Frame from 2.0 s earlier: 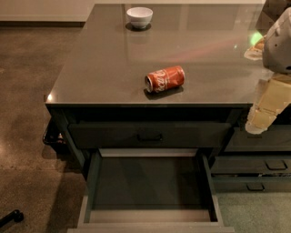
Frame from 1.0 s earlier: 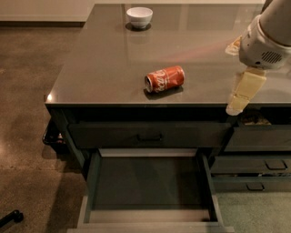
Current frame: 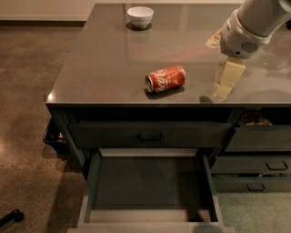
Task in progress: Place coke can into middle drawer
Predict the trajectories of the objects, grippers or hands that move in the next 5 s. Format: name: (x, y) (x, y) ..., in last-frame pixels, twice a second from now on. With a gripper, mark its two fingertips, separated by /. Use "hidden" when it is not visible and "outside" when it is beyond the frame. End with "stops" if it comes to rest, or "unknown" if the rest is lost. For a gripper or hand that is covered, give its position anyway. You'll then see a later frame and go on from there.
red Coca-Cola can: (165, 79) (165, 79) (165, 79) (165, 79) (165, 79) (165, 79) (164, 78) (162, 78) (162, 80) (160, 86) (157, 93)
robot gripper: (218, 98)/(209, 44) (208, 96)/(198, 44) (198, 93)/(187, 44) (190, 91)/(178, 46) (186, 93)/(175, 50) (182, 93)/(171, 57) (176, 89)/(170, 66) (175, 88)/(170, 67) (175, 90)/(170, 69) (173, 97)/(168, 75) (170, 105)/(166, 81)

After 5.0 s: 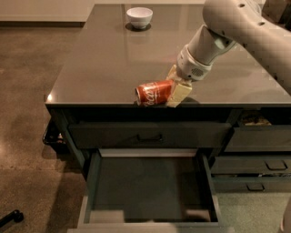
red Coca-Cola can: (157, 93) (157, 94) (158, 99) (159, 108) (160, 116) (163, 130) (163, 137) (158, 149) (147, 173) (145, 180) (147, 183)
robot gripper: (170, 105)/(166, 81) (170, 106)/(167, 82) (171, 113)/(168, 88) (172, 123)/(170, 96) (172, 133)/(172, 105) (174, 144)/(173, 120) (174, 150)/(172, 126) (169, 162)/(168, 139) (156, 186)/(156, 164) (153, 192)/(155, 171) (154, 195)/(156, 174)

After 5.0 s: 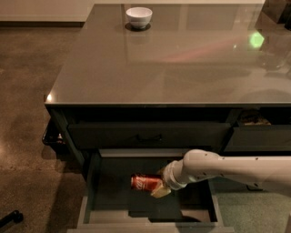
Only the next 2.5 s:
red Coca-Cola can: (147, 183) (147, 193) stops
robot gripper: (154, 195)/(156, 174) (153, 205)/(157, 185) (152, 207)/(156, 187) (152, 209)/(157, 186) (152, 212)/(160, 183) (152, 215)/(162, 179)

